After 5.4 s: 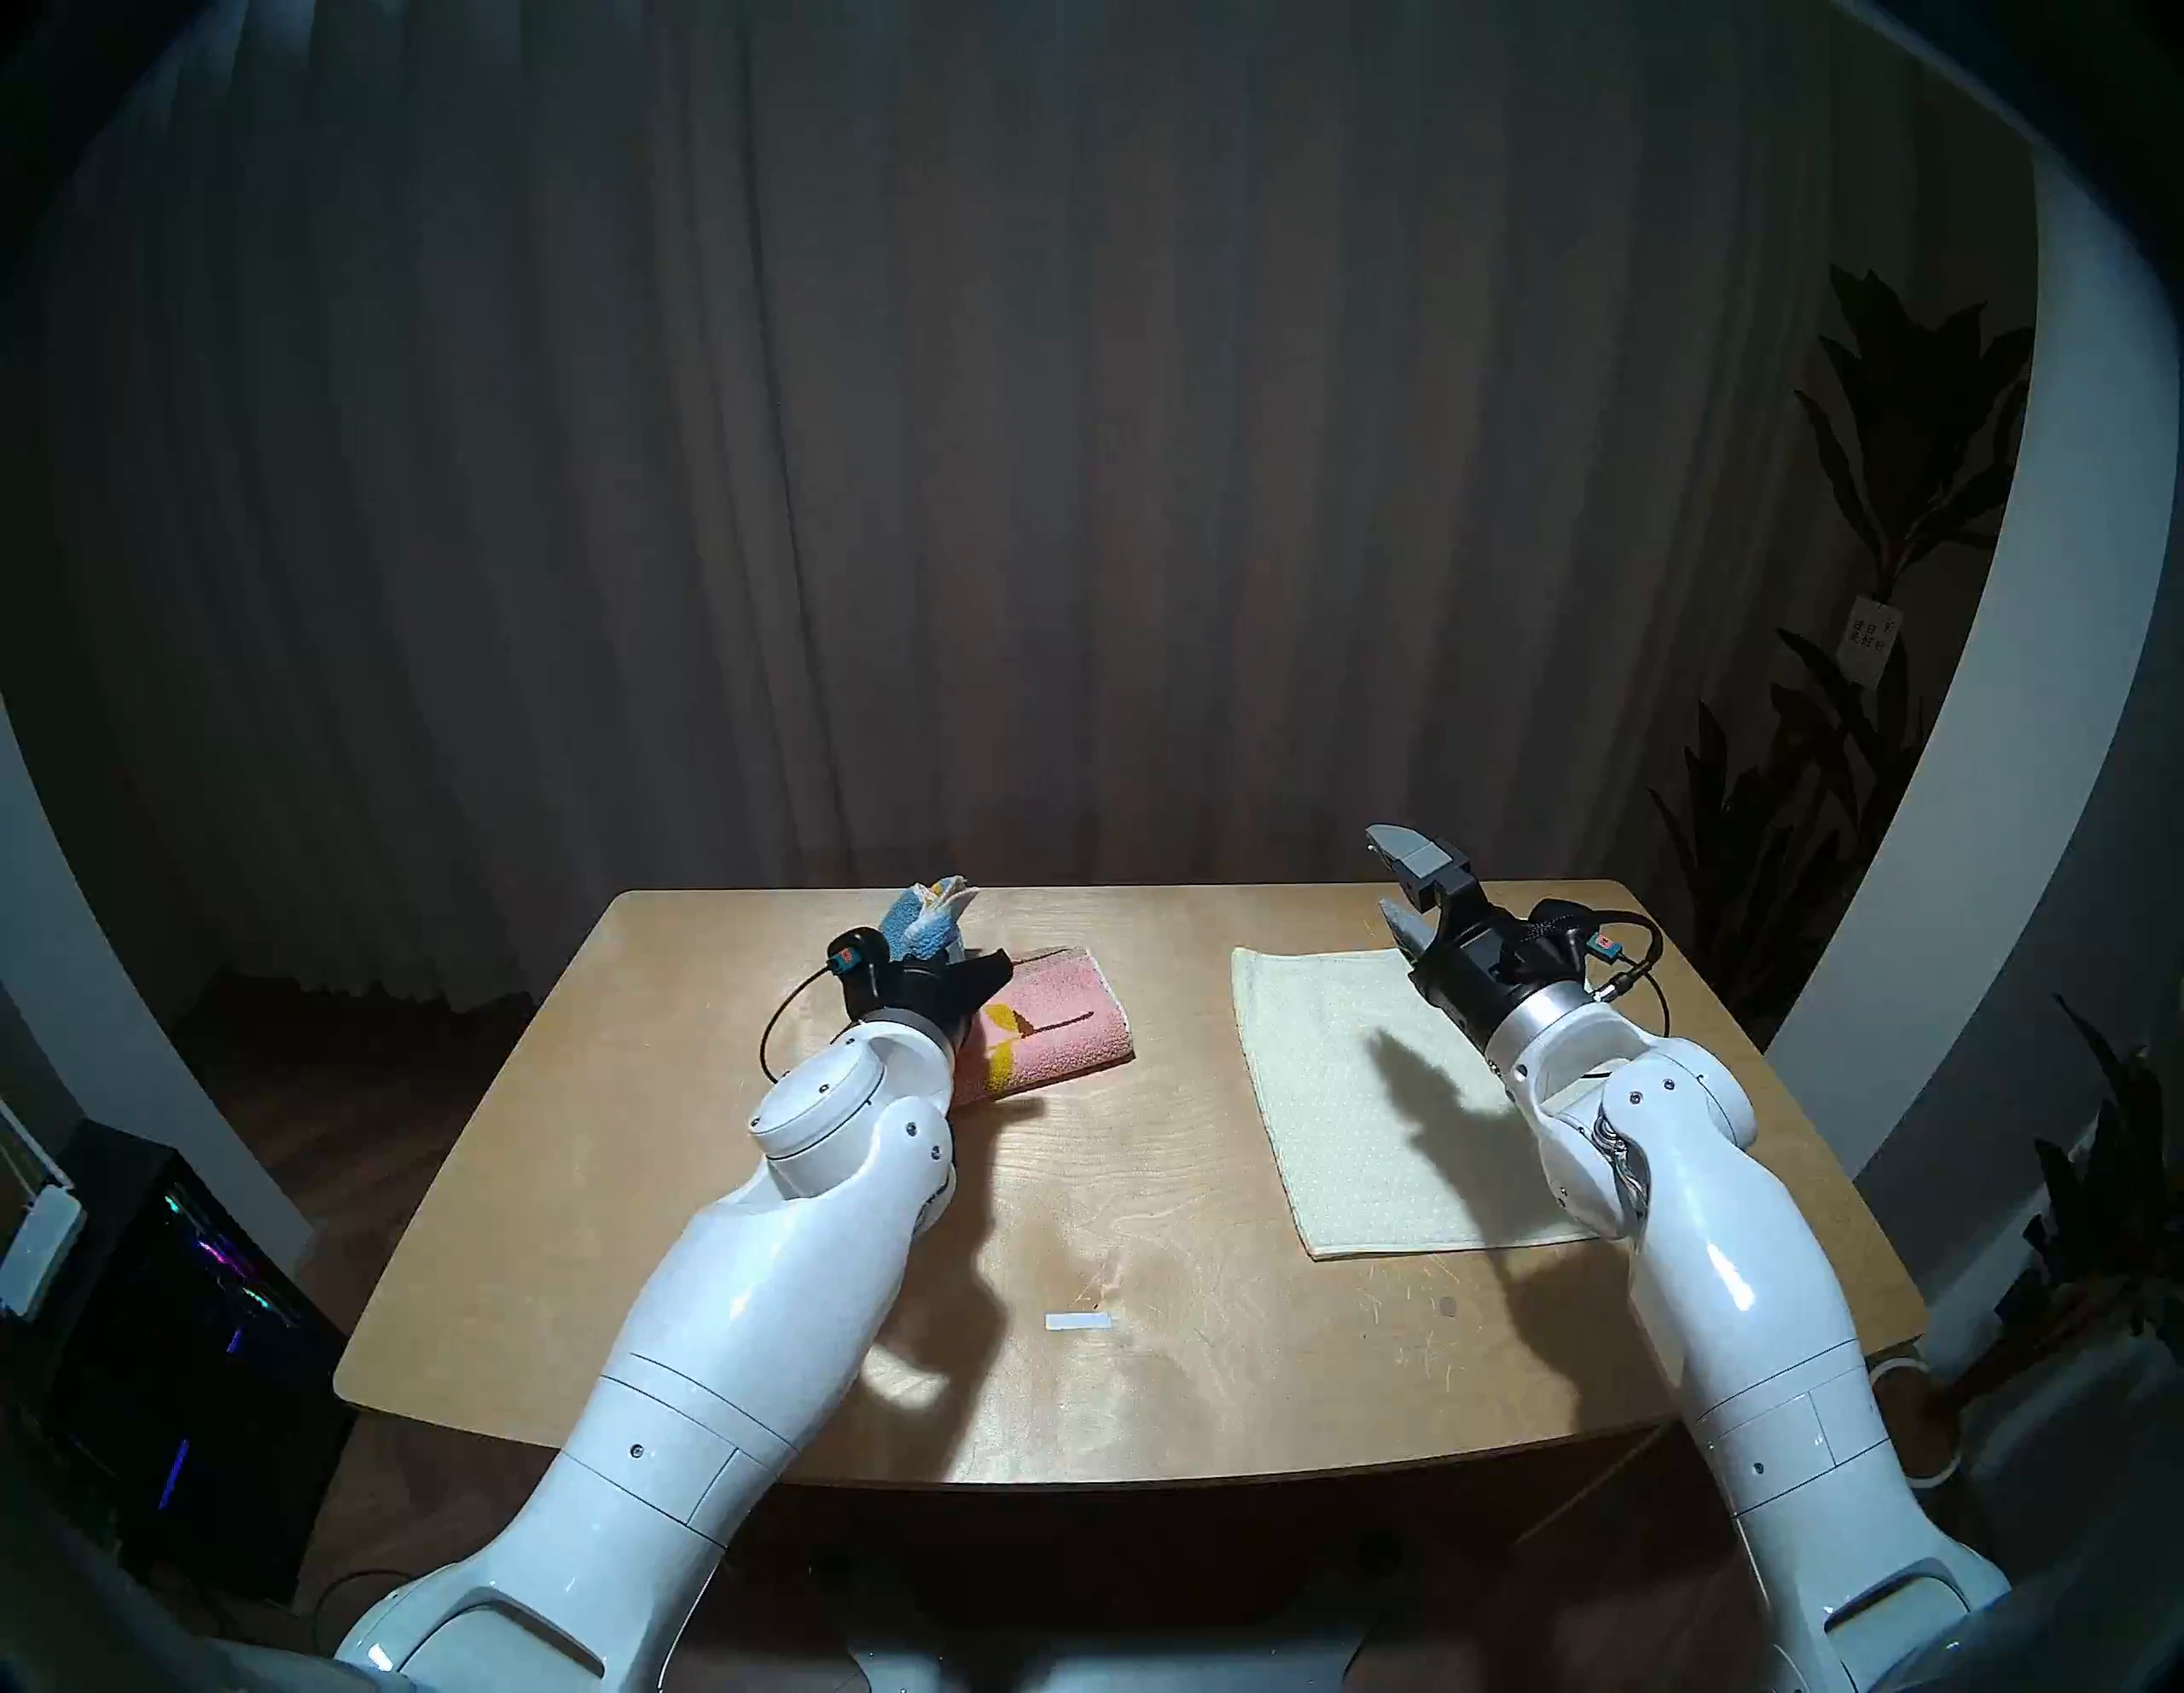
pink and blue patterned towel: (986, 1007) (1024, 993) (1055, 982) (1086, 976) (1103, 978) stops
robot's left gripper: (950, 954)/(953, 952) (1000, 941)/(1004, 939) (1055, 944)/(1058, 943) (1114, 939)/(1116, 938) (1163, 959)/(1166, 959) (1141, 976)/(1164, 975) (1129, 964)/(1214, 960) (1166, 960)/(1254, 955) (1171, 973)/(1260, 967) (1080, 912)/(1161, 875) (1042, 934)/(1110, 879)
robot's right gripper: (1380, 895)/(1371, 829) (1406, 901)/(1398, 835) (1425, 903)/(1418, 837) (1428, 909)/(1421, 844) (1434, 900)/(1427, 835) (1443, 889)/(1436, 825) (1447, 882)/(1436, 820) (1460, 870)/(1446, 808) (1484, 853)/(1468, 792) (1523, 862)/(1508, 800) (1521, 974)/(1504, 909)

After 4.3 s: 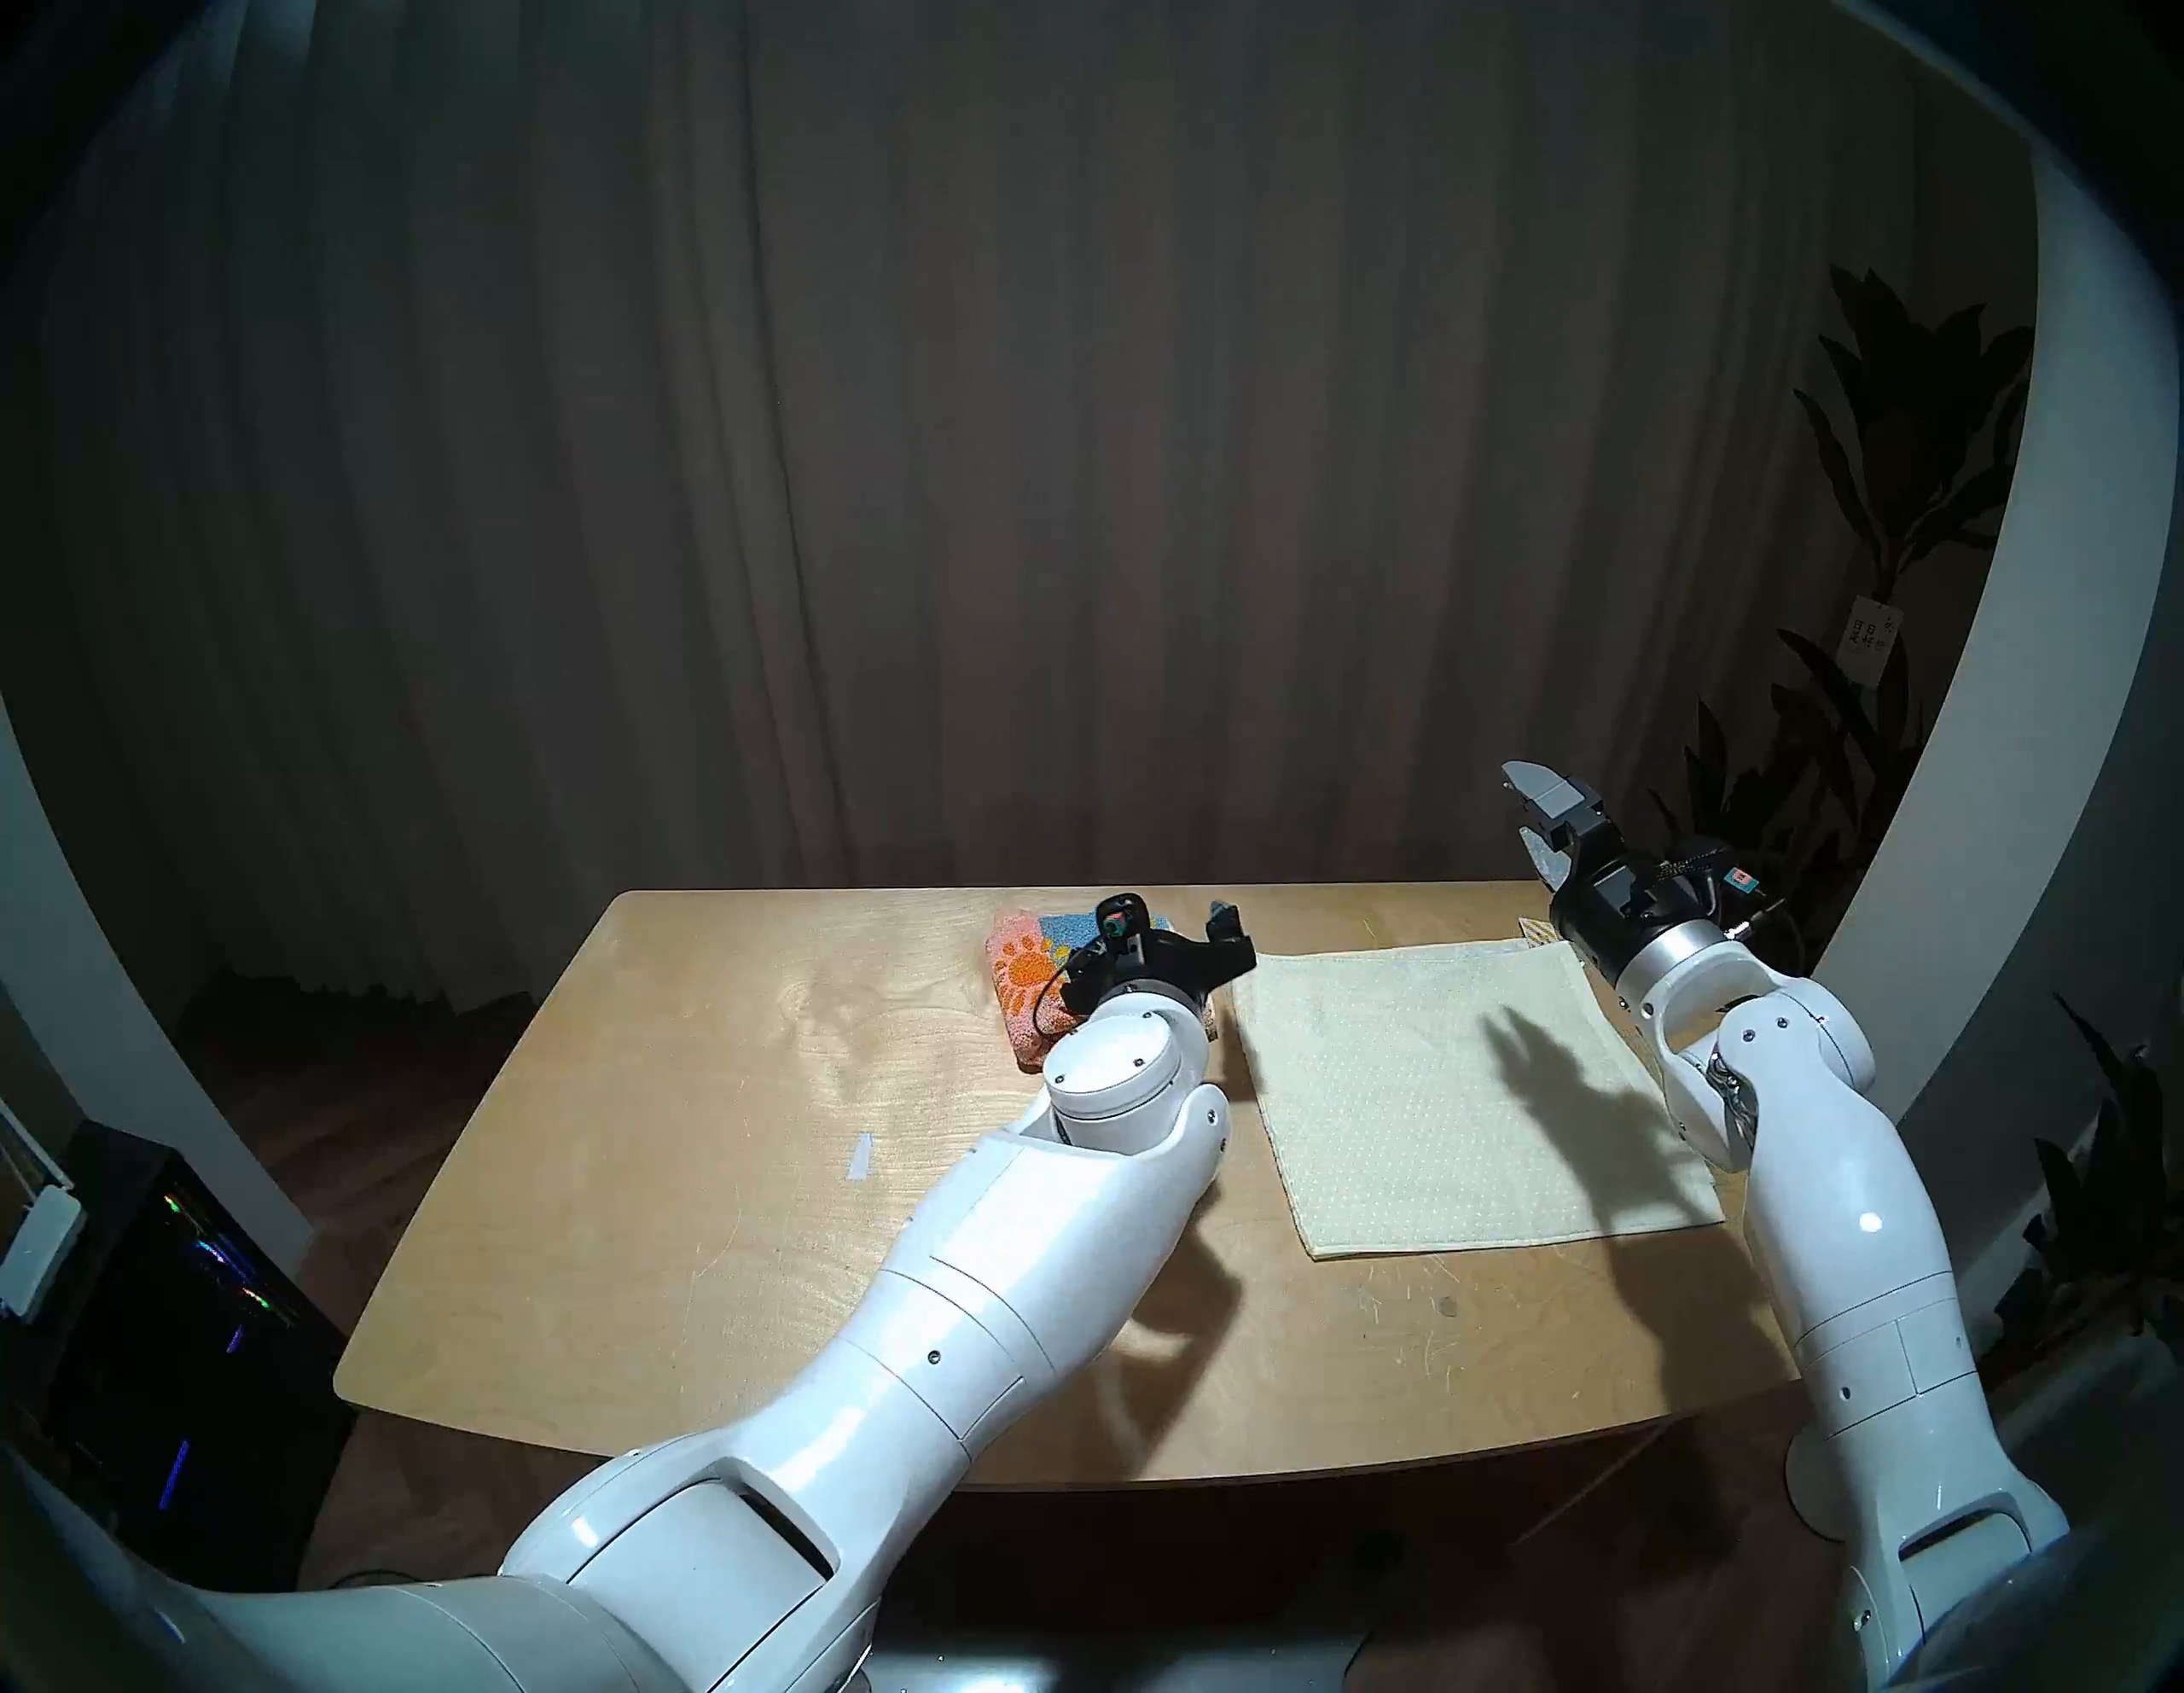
robot's left gripper: (1130, 932)/(1218, 911) (1042, 924)/(1115, 875) (1061, 947)/(1122, 883) (1120, 995)/(1169, 920) (1214, 1127)/(1255, 1042) (1257, 1187)/(1306, 1100) (1271, 1230)/(1323, 1144) (1305, 1261)/(1349, 1167) (1333, 1258)/(1377, 1169) (1333, 1249)/(1380, 1162) (1326, 1230)/(1370, 1150)
robot's right gripper: (1520, 827)/(1505, 765) (1515, 932)/(1498, 868) (1547, 1025)/(1529, 958) (1607, 1072)/(1590, 999) (1656, 1139)/(1642, 1058) (1665, 1183)/(1652, 1100) (1687, 1198)/(1678, 1114) (1695, 1234)/(1688, 1151) (1692, 1218)/(1683, 1136) (1719, 1234)/(1708, 1153) (1719, 1218)/(1705, 1140)

